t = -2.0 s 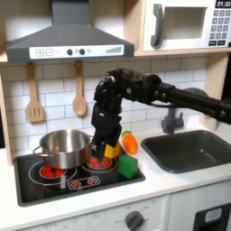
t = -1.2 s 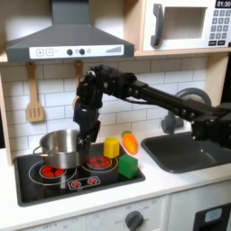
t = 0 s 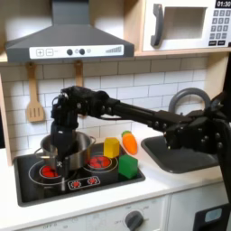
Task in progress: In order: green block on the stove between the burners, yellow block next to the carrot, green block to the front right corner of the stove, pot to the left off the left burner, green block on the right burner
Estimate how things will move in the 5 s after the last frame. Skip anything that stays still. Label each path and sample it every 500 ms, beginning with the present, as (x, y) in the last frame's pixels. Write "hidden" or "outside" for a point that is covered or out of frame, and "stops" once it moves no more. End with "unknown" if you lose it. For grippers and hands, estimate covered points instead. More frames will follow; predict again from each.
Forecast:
stainless steel pot: (66, 151) (67, 152) (71, 154) (77, 155) (76, 156) (66, 160) (60, 162) (55, 165) (49, 167) stops
gripper: (66, 166) (67, 167) (67, 164) (66, 165) (65, 167) (56, 168) (49, 173) (45, 177) (38, 181) (39, 180) (40, 180)

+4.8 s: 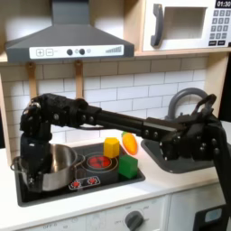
gripper: (39, 180) (41, 180) (41, 171) (42, 158) (67, 145) (97, 141) (120, 143) (134, 149) (133, 157) (129, 158) (127, 160)

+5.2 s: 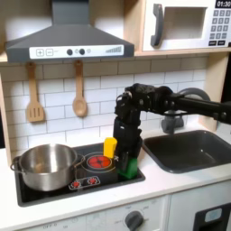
green block: (128, 167) (128, 167) (128, 167) (125, 167) (115, 167) (108, 165) (104, 164) (101, 164) stops
gripper: (127, 160) (130, 163) (132, 166) (128, 167) (116, 167) (109, 165) (105, 164) (103, 166) (104, 159) (112, 148) (144, 151)

